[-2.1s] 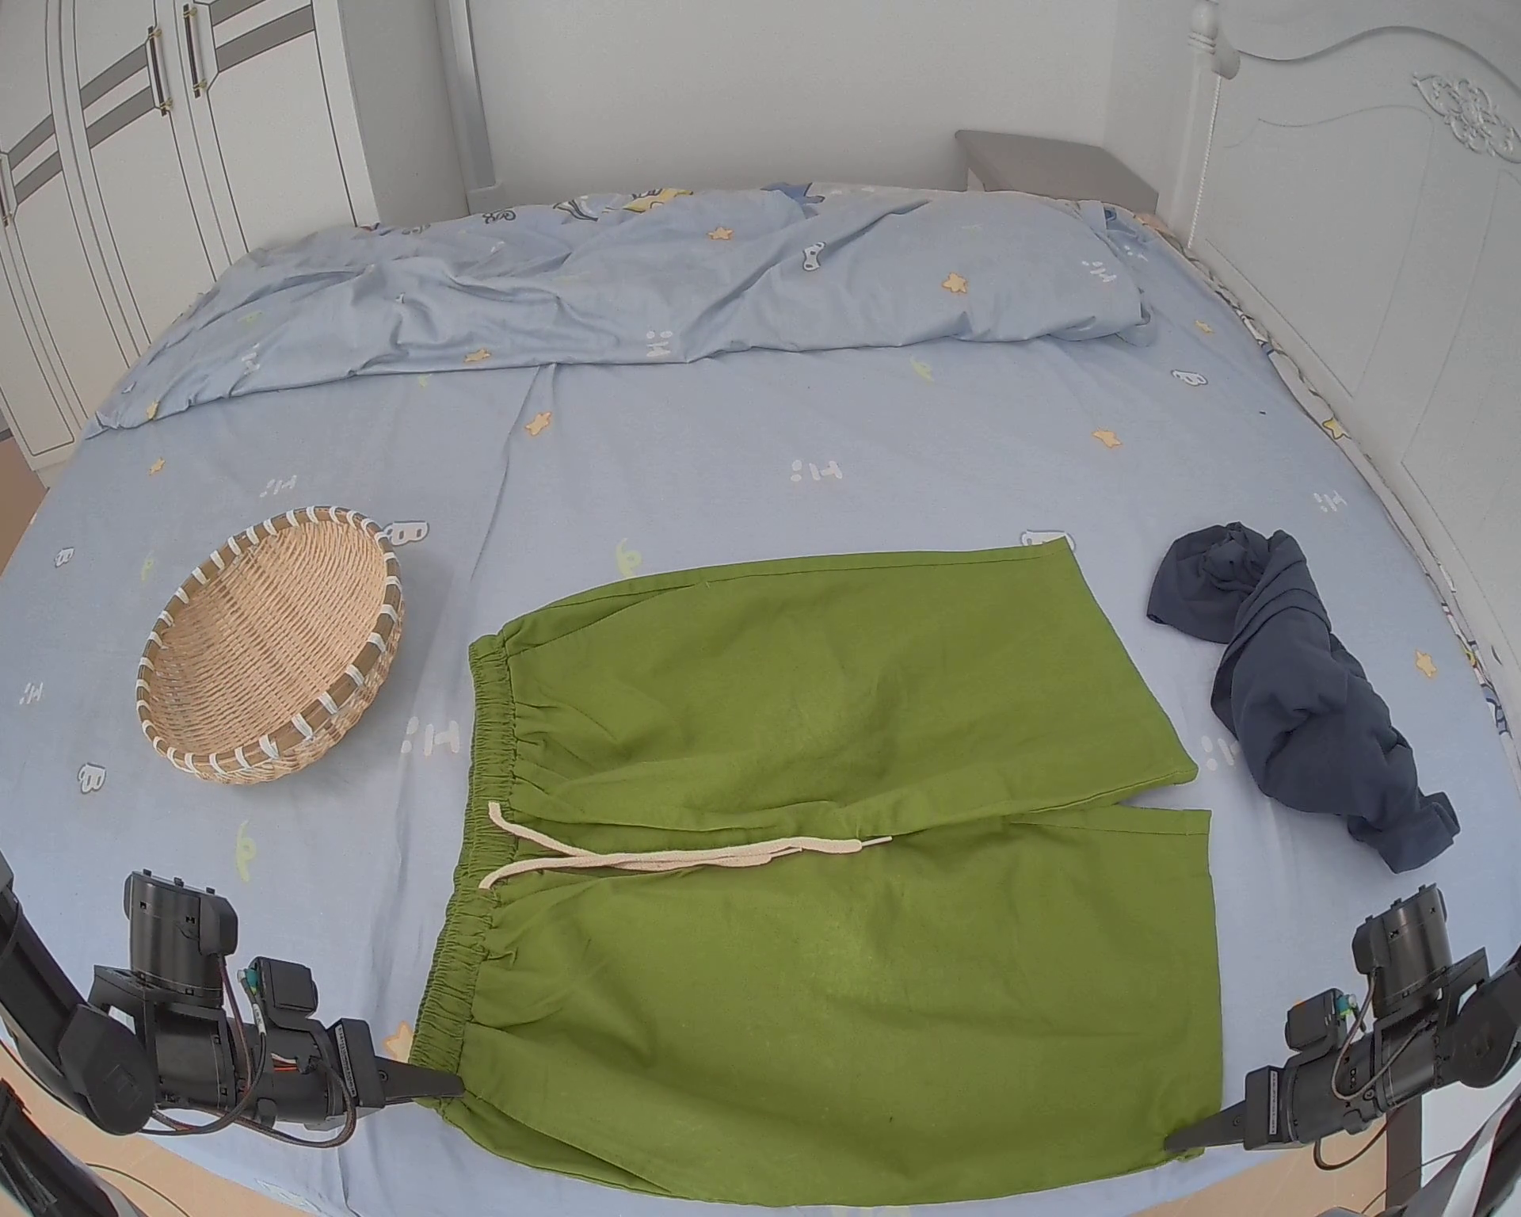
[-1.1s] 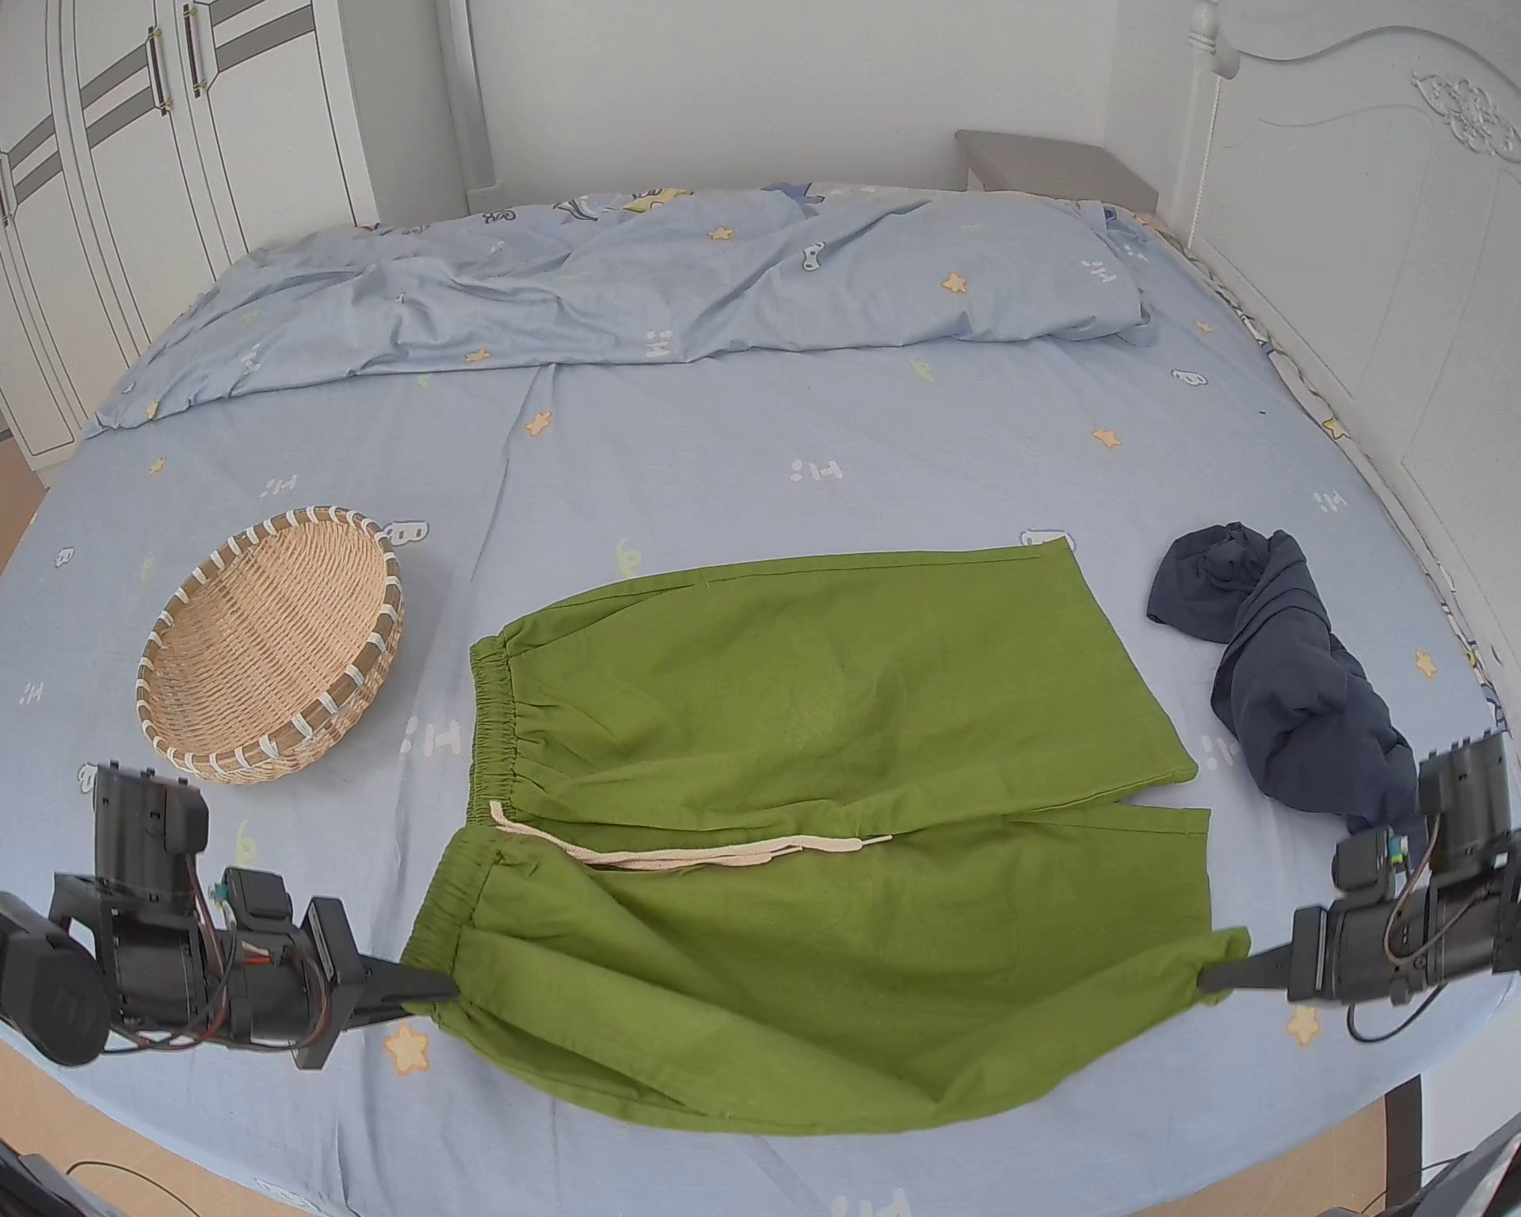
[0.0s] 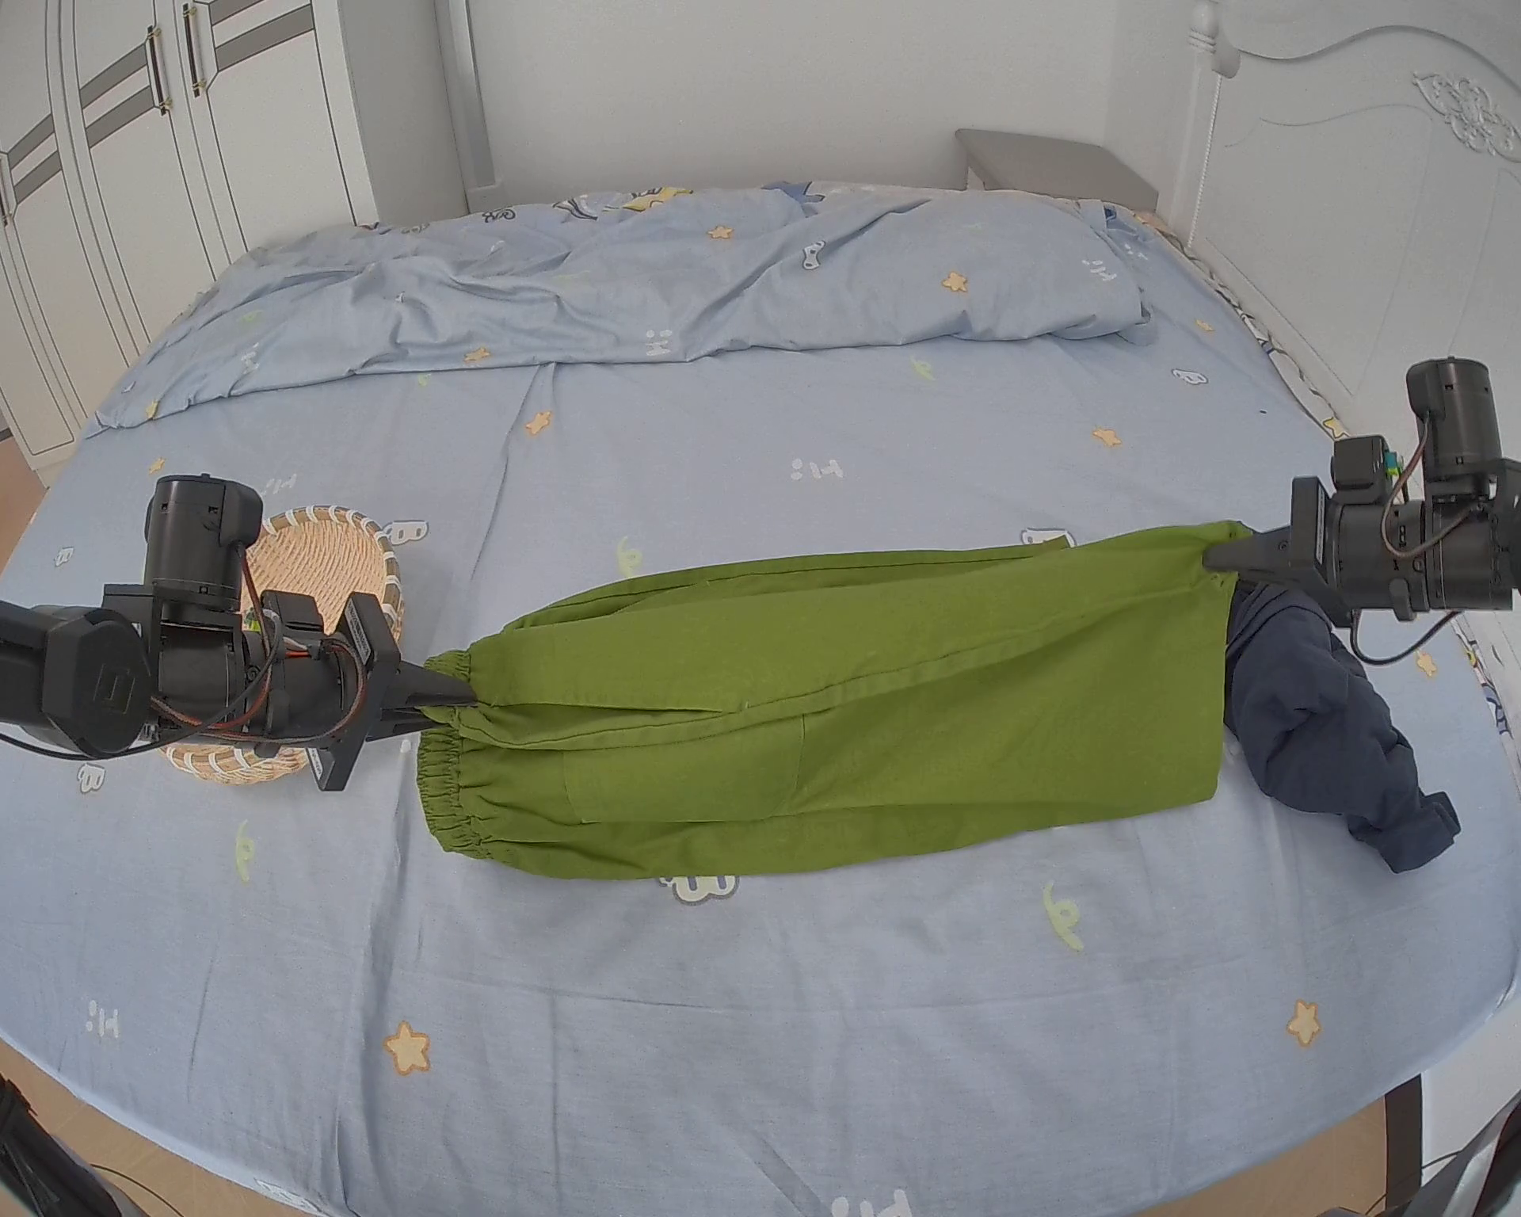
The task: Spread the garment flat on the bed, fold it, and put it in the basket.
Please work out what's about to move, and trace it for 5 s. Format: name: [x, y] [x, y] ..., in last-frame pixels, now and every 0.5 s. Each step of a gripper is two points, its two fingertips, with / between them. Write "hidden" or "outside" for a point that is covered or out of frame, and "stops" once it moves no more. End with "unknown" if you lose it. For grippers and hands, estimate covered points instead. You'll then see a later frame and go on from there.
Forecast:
green shorts: [837, 708] [837, 677] [842, 684] [856, 677] [868, 673] [864, 675] [855, 675] [845, 675] [840, 680] [837, 689] [822, 699]
robot's left gripper: [455, 698]/[462, 686] [458, 622]/[464, 611] [471, 635]/[478, 624] [476, 663]/[482, 653] [476, 667]/[483, 657] [468, 659]/[475, 648] [471, 658]/[478, 648] [474, 631]/[481, 621] [478, 640]/[485, 630] [486, 658]/[492, 648] [472, 675]/[528, 594]
robot's right gripper: [1203, 558]/[1207, 562] [1174, 504]/[1179, 508] [1155, 521]/[1161, 525] [1200, 484]/[1206, 488] [1220, 484]/[1225, 489] [1206, 482]/[1211, 487] [1178, 483]/[1183, 488] [1156, 505]/[1161, 510] [1134, 489]/[1139, 493] [1117, 516]/[1122, 520] [1068, 522]/[1128, 561]

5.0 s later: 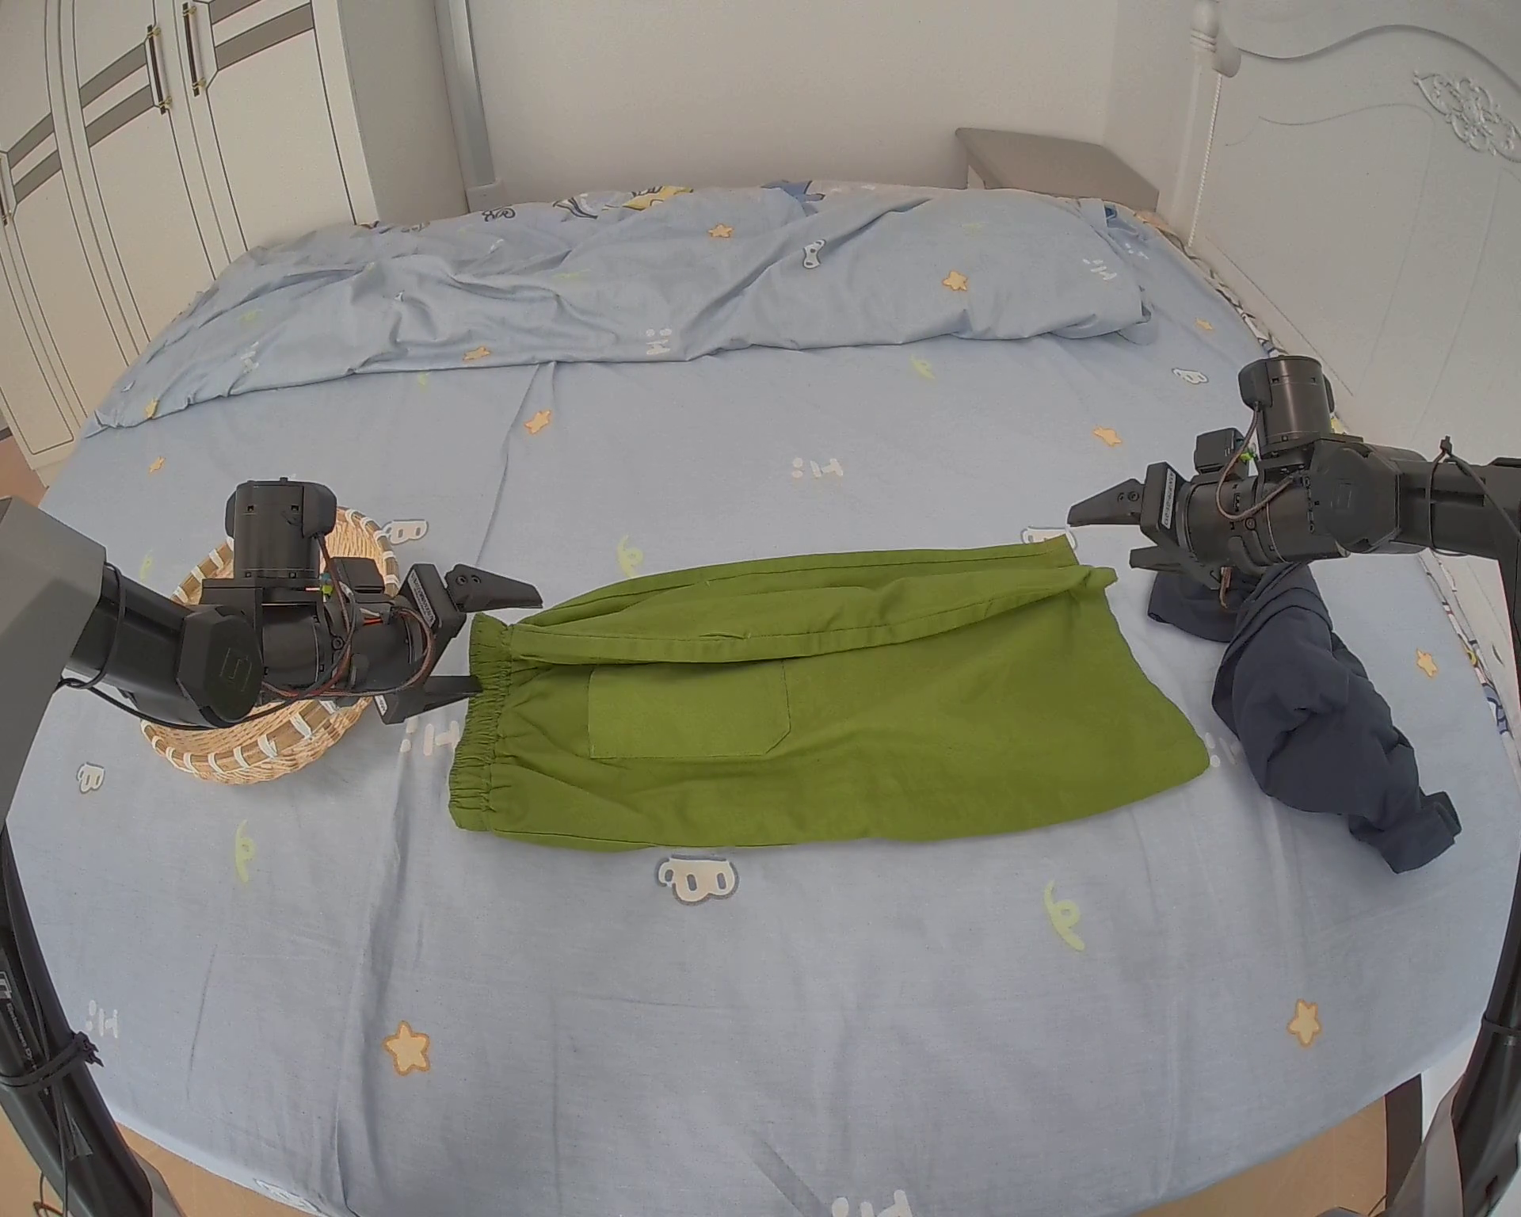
green shorts: [822, 699] [822, 699] [819, 694] [816, 689] [815, 688] [815, 689] [814, 689] [813, 689] [813, 689] [810, 689] [782, 689]
robot's left gripper: [472, 675]/[528, 594] [484, 671]/[540, 588] [541, 658]/[606, 576] [549, 571]/[603, 484] [540, 598]/[590, 516] [517, 626]/[569, 540] [457, 686]/[516, 610] [473, 735]/[537, 677] [477, 747]/[541, 690] [517, 726]/[545, 702] [484, 711]/[494, 701]
robot's right gripper: [1068, 522]/[1128, 561] [1065, 571]/[1134, 617] [1095, 556]/[1164, 604] [1117, 518]/[1185, 573] [1130, 499]/[1197, 556] [1137, 493]/[1203, 551] [1136, 500]/[1203, 559] stops

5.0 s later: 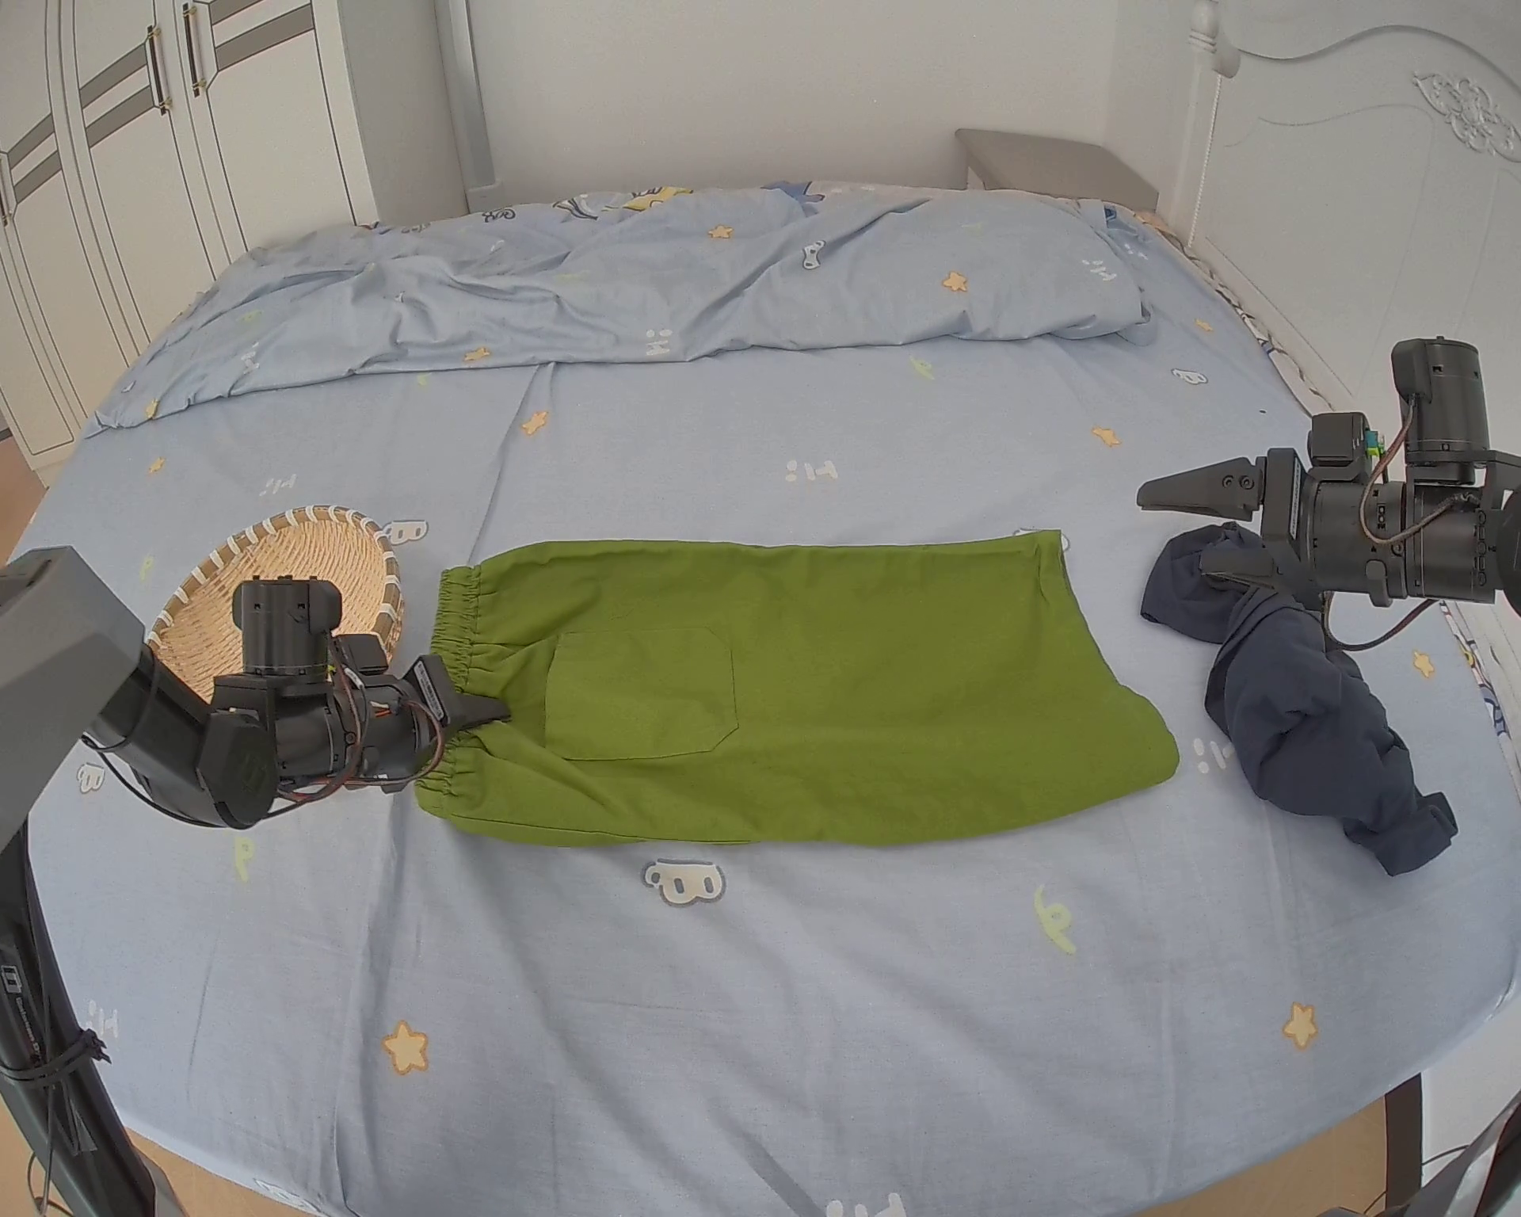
green shorts: [782, 689] [765, 687] [768, 689] [769, 691] [772, 694] [776, 697] [785, 758] [798, 882] [796, 949] [774, 972] [715, 973]
robot's left gripper: [484, 711]/[494, 701] [464, 676]/[473, 666] [468, 684]/[477, 673] [472, 684]/[481, 674] [473, 685]/[482, 675] [475, 691]/[484, 680] [471, 738]/[481, 727] [448, 880]/[459, 871] [440, 985]/[452, 981] [433, 1008]/[444, 1004] [342, 965]/[356, 962]
robot's right gripper: [1135, 502]/[1196, 562] [1098, 598]/[1166, 640] [1068, 660]/[1131, 695] [1044, 689]/[1097, 732] [1053, 689]/[1093, 730] [1092, 699]/[1096, 704] [1124, 712]/[1128, 717] [1175, 851]/[1178, 856] [1178, 960]/[1181, 962] [1170, 927]/[1205, 958] [1237, 781]/[1270, 823]

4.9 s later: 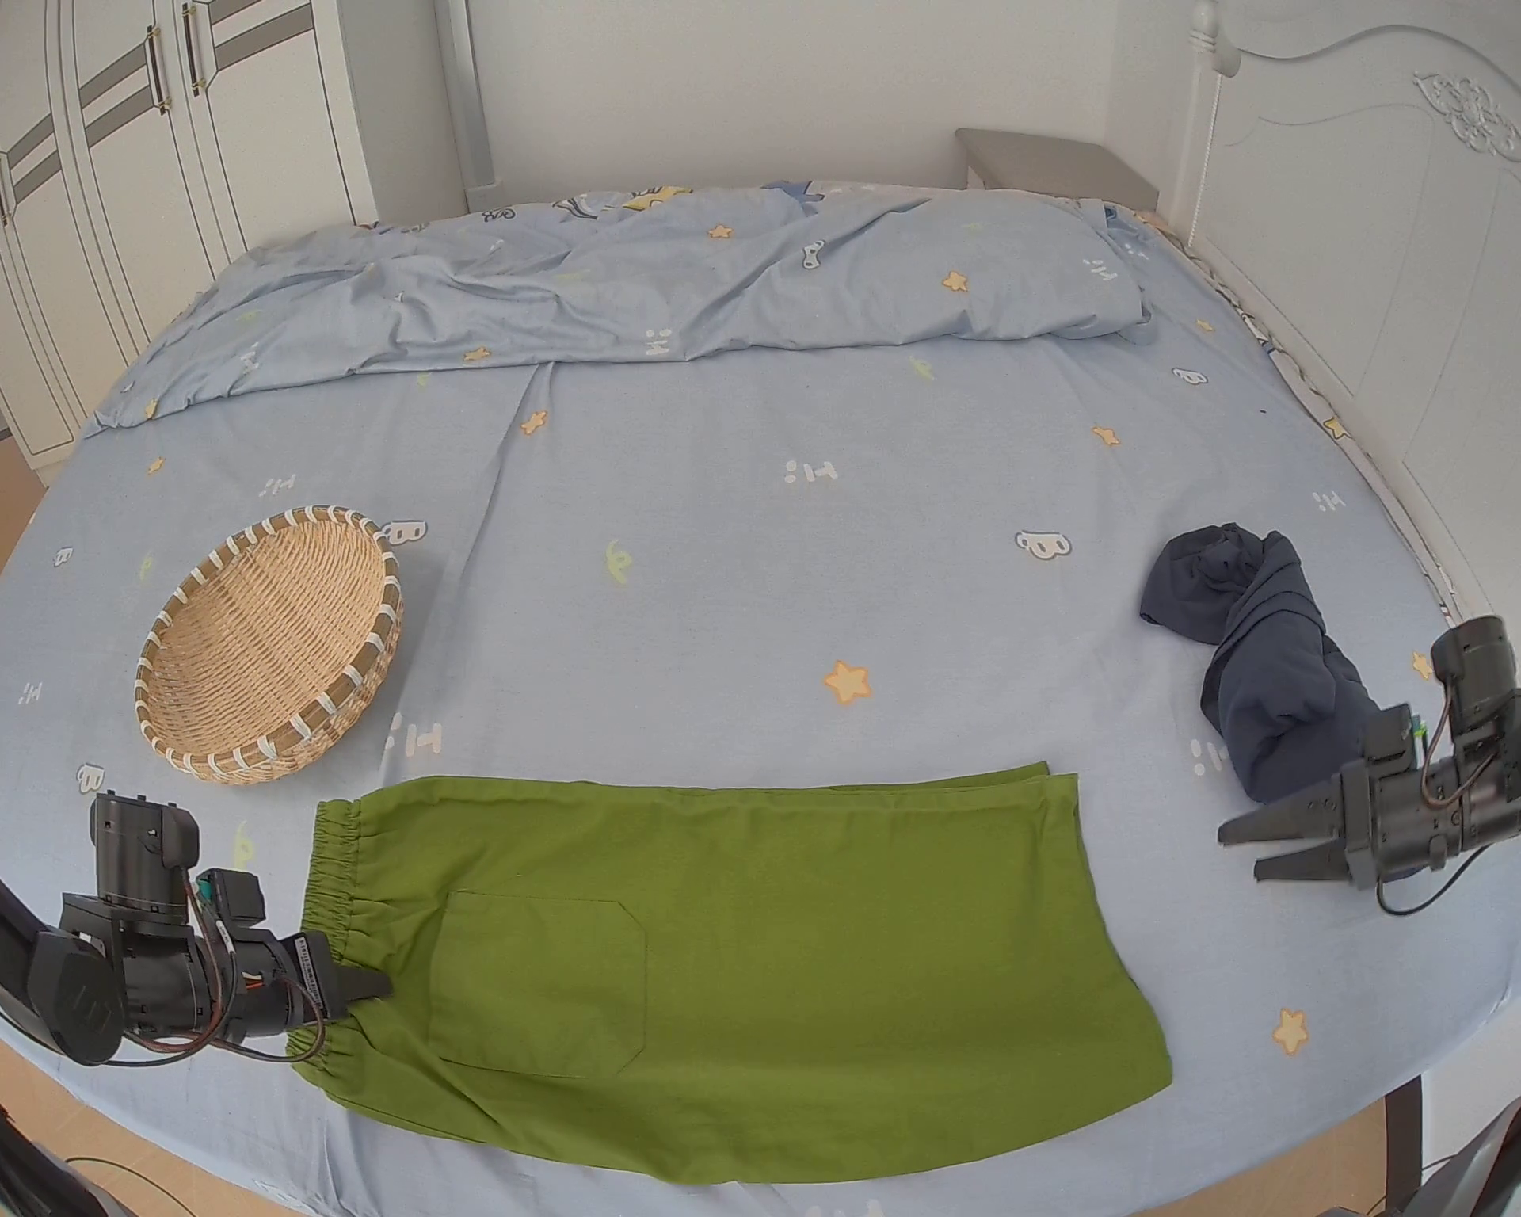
green shorts: [725, 972] [675, 975] [684, 960] [748, 959] [811, 957] [875, 956] [888, 971] [901, 986] stops
robot's left gripper: [364, 977]/[377, 973] [312, 960]/[327, 958] [384, 879]/[403, 880] [562, 888]/[587, 894] [772, 879]/[801, 877] [927, 912]/[958, 910] [996, 934]/[1048, 930] [1005, 906]/[1183, 858] [734, 942]/[863, 888] [646, 1016]/[744, 1007] [753, 1000]/[848, 975]
robot's right gripper: [1218, 836]/[1251, 871] [1267, 677]/[1299, 722] [1281, 660]/[1315, 705] [1306, 651]/[1338, 694] [1322, 655]/[1351, 696] [1326, 651]/[1355, 692] [1327, 651]/[1356, 691] [1331, 644]/[1360, 685] [1357, 630]/[1378, 673] [1400, 621]/[1408, 660] [1400, 627]/[1408, 663]

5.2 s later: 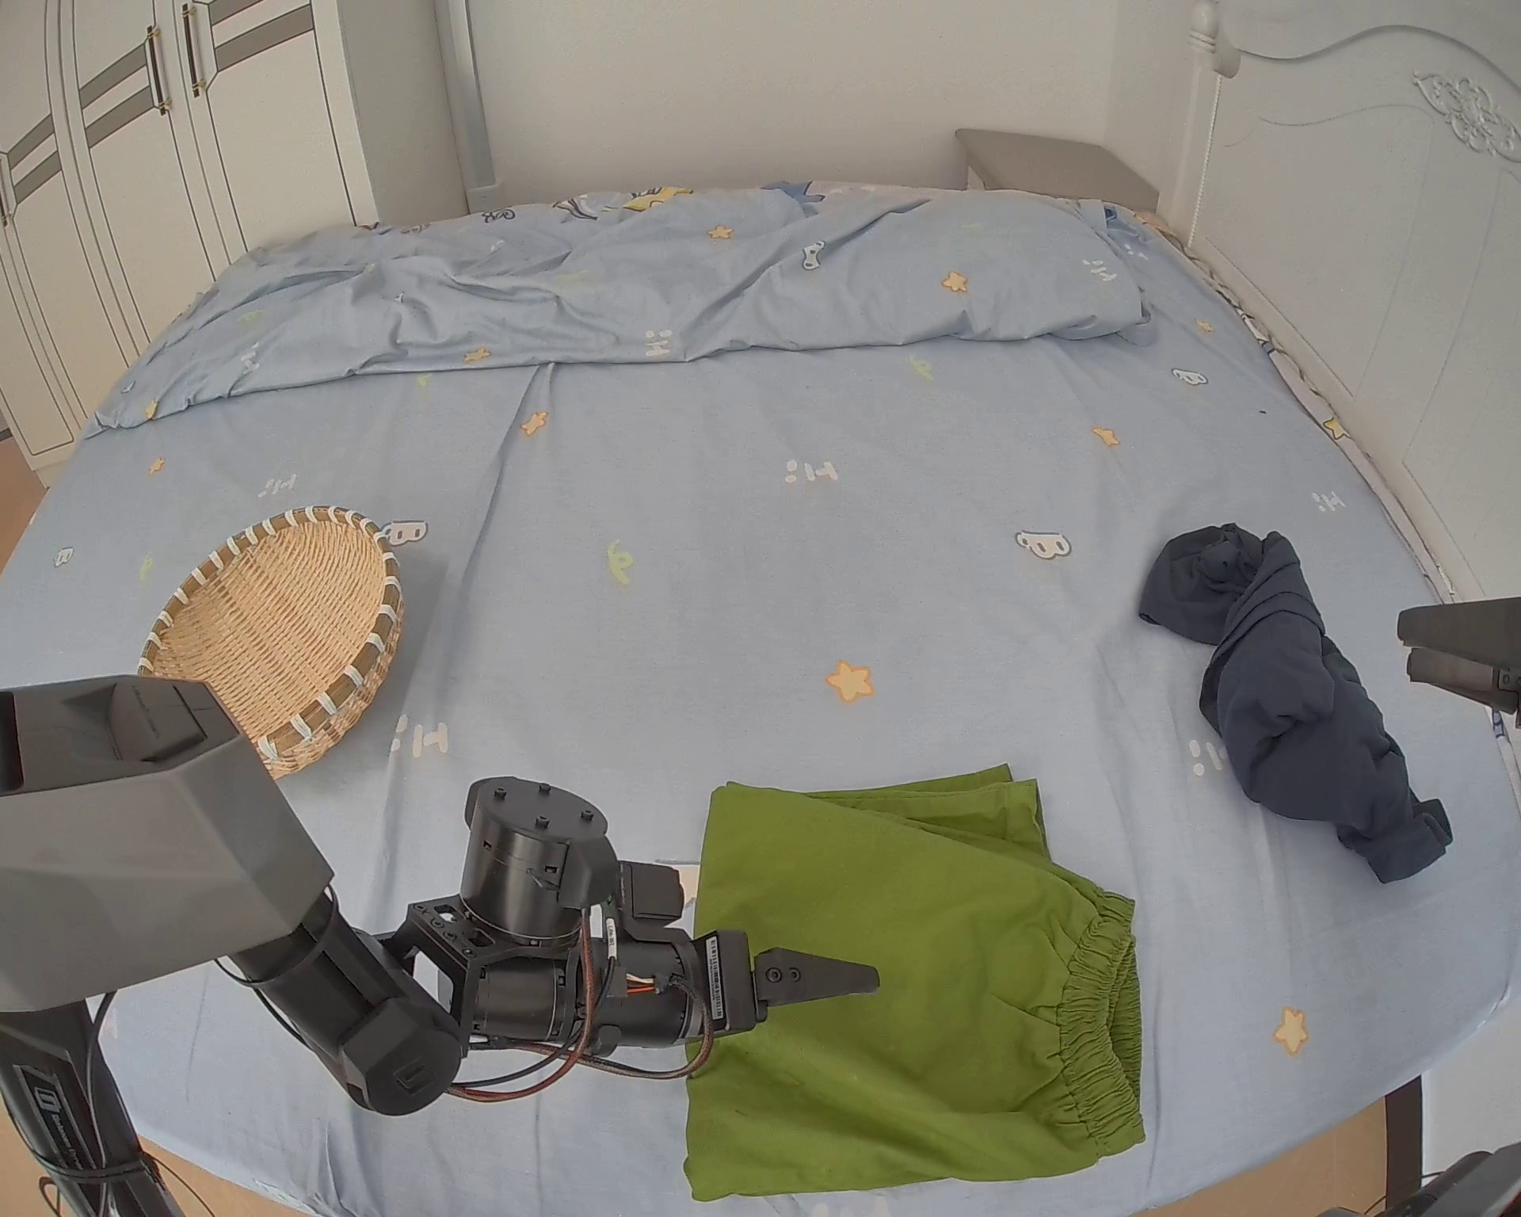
green shorts: [905, 989] [853, 974] [766, 925] [656, 855] [599, 832] [625, 864] [637, 817] [629, 626] [534, 523] [465, 567] [456, 632]
woven wicker basket: [271, 644] [271, 644] [284, 645] [306, 648] [358, 651] [426, 660] [437, 670] stops
robot's left gripper: [773, 996]/[865, 971] [764, 983]/[772, 979] [610, 889]/[618, 883] [509, 751]/[516, 744] [512, 760]/[519, 754] [575, 833]/[583, 832] [596, 784]/[604, 787] [597, 561]/[606, 562] [441, 385]/[449, 383] [398, 601]/[405, 598] [373, 698]/[380, 695]

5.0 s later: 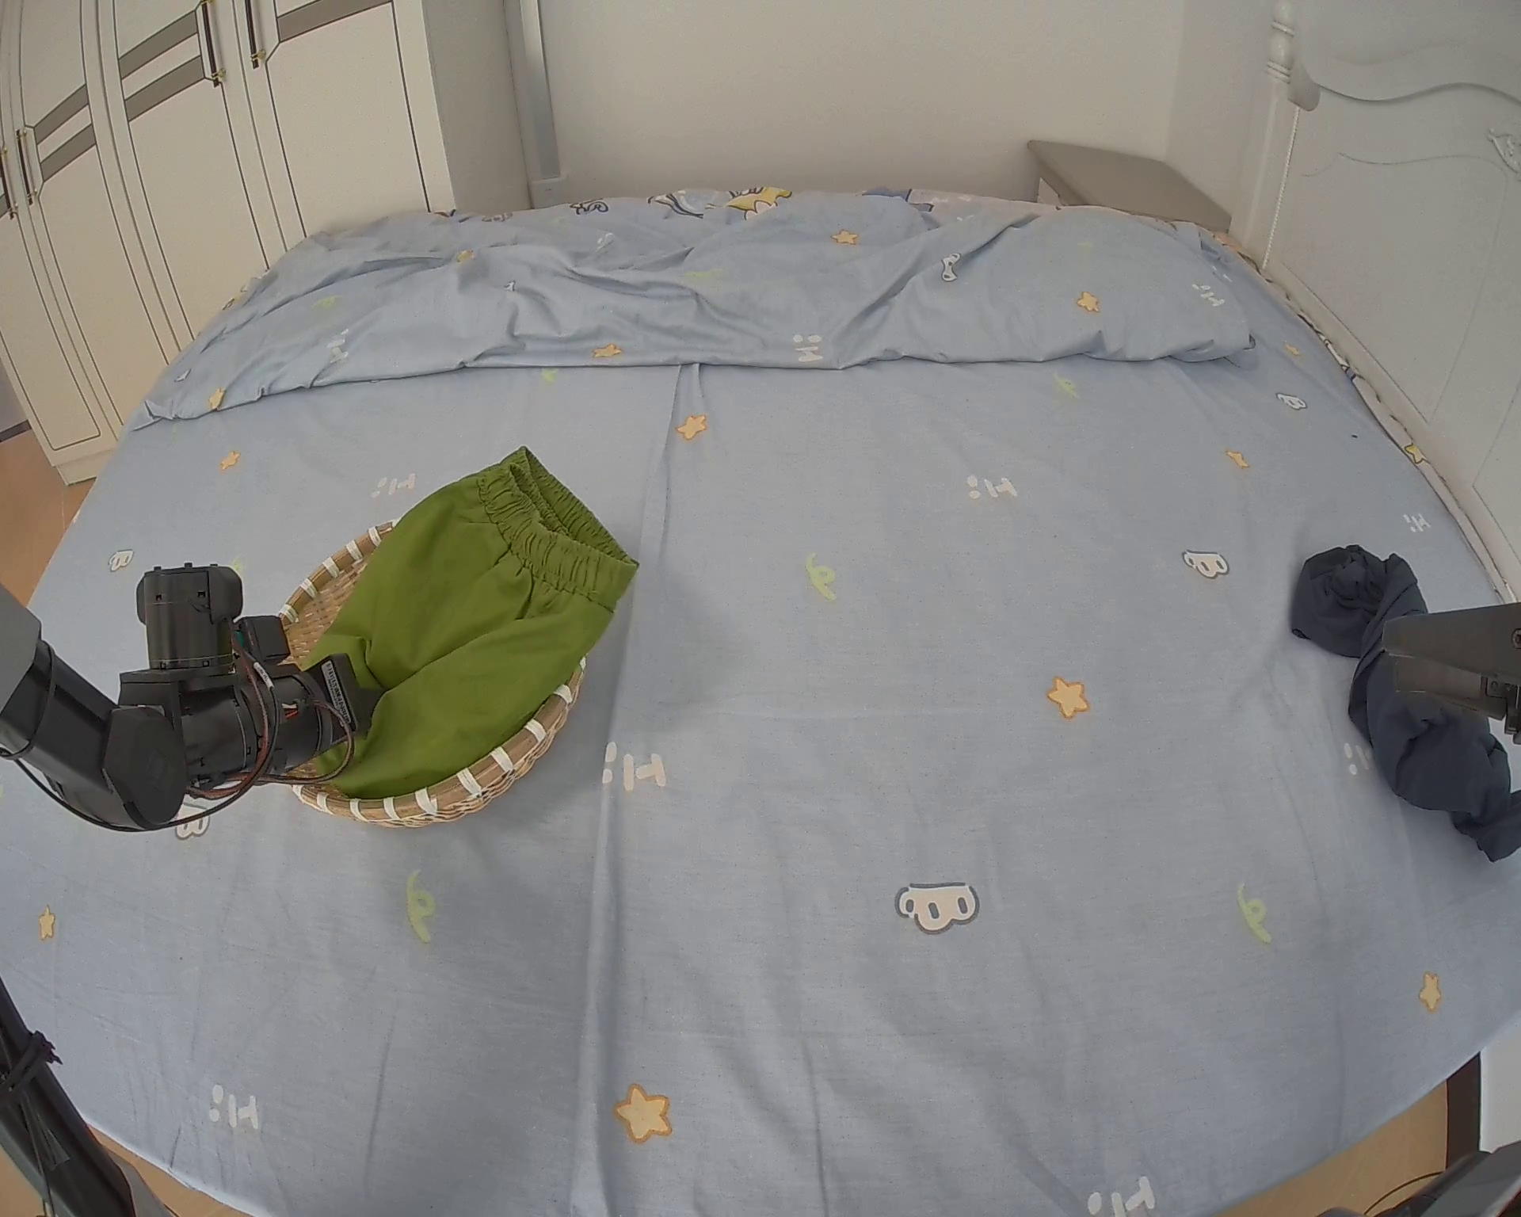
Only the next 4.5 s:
robot's left gripper: [373, 698]/[380, 695] [373, 727]/[380, 723] [325, 730]/[408, 687] [291, 679]/[379, 633] [260, 667]/[355, 628] [209, 643]/[314, 609] [58, 785]/[151, 768] [49, 1048]/[129, 1053] [50, 1042]/[140, 1070] [72, 1023]/[188, 1098]
robot's right gripper: [1383, 639]/[1392, 674] [1383, 643]/[1391, 676] [1383, 643]/[1391, 676] [1383, 643]/[1391, 676] [1388, 640]/[1395, 672] [1414, 675]/[1414, 694] [1480, 978]/[1473, 881] [1401, 1210]/[1425, 1078] outside/[1390, 1130] [1397, 1084]/[1473, 1001]

